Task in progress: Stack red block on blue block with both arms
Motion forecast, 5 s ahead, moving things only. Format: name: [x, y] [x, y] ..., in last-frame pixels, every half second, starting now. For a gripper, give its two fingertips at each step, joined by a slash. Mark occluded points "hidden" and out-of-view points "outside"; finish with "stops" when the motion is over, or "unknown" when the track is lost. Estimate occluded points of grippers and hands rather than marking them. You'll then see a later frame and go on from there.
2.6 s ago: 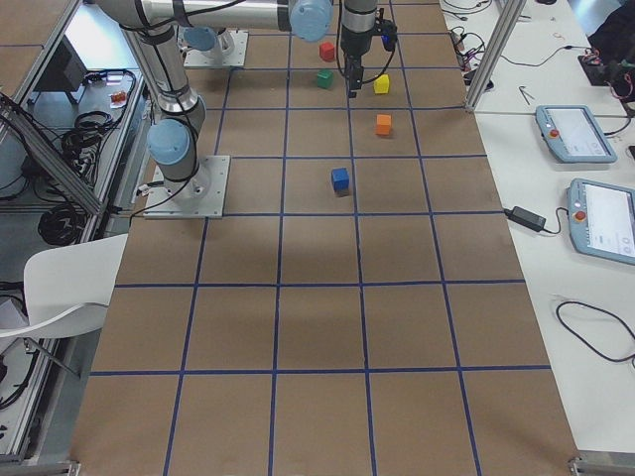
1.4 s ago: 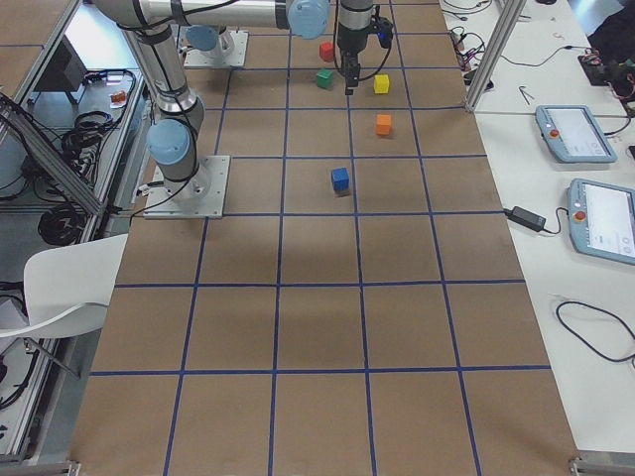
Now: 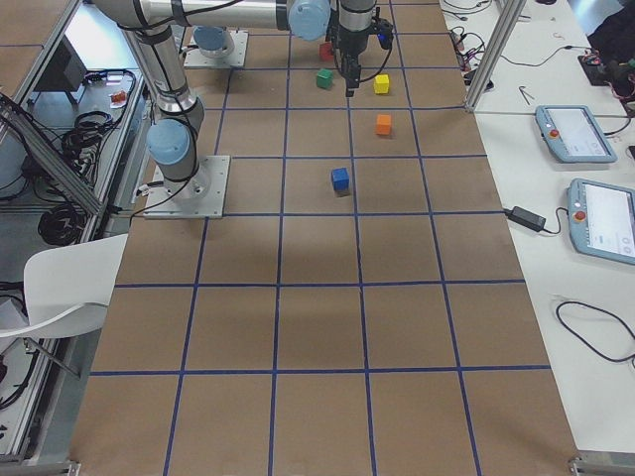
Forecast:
red block: [326, 52] hidden hidden hidden hidden [351, 103] stops
robot's left gripper: [328, 41]/[333, 53] [330, 46]/[333, 53] [348, 35]/[350, 41] [352, 56]/[352, 64] [353, 88]/[353, 96] [353, 93]/[353, 102] [362, 49]/[362, 63] outside outside outside outside
robot's right gripper: [344, 76]/[349, 96] [344, 75]/[349, 95] [344, 75]/[349, 95] [345, 76]/[349, 96] [345, 76]/[350, 96] [347, 77]/[351, 97] [350, 79]/[355, 99] [356, 87]/[361, 107] [360, 89]/[367, 107] [354, 84]/[364, 101] [353, 83]/[362, 99]

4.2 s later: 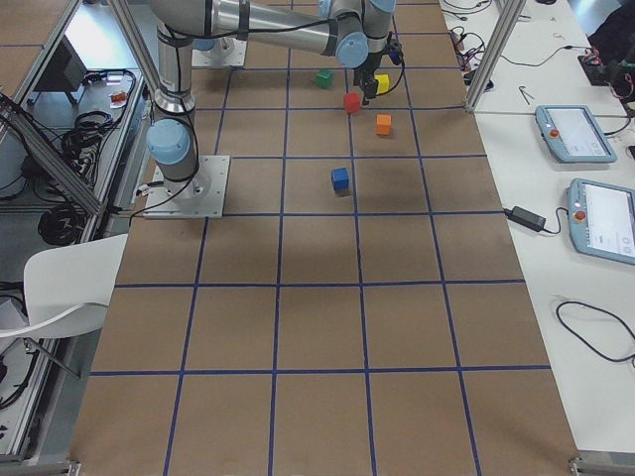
red block: [351, 103] [351, 103] [351, 103] [351, 103] [352, 103] [358, 99] [363, 95] [360, 119] [356, 143] [349, 154] [344, 163]
robot's right gripper: [357, 86]/[365, 104] [353, 84]/[363, 100] [352, 81]/[360, 98] [348, 85]/[357, 102] [349, 91]/[357, 107] [351, 96]/[356, 105] [362, 89]/[366, 100] [367, 101]/[368, 113] [356, 137]/[359, 150] [350, 151]/[353, 163] [345, 158]/[348, 170]

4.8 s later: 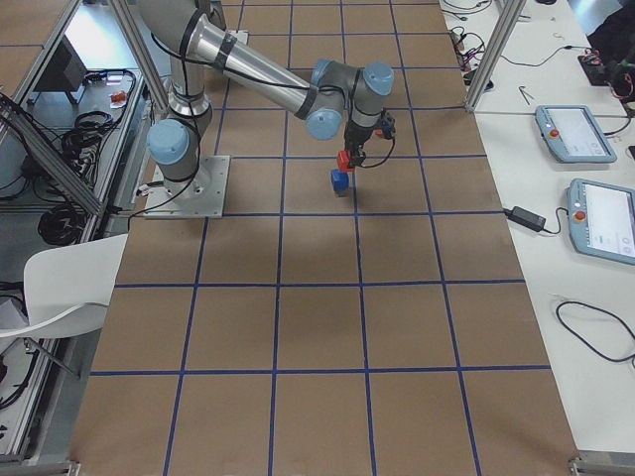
robot's right gripper: [347, 154]/[350, 166] [343, 162]/[347, 175] [340, 162]/[344, 175] [339, 162]/[342, 175] [337, 160]/[342, 177] [340, 156]/[345, 177] [347, 150]/[354, 172] [355, 126]/[361, 149] [358, 93]/[363, 115] [353, 80]/[357, 101] [349, 74]/[354, 94]

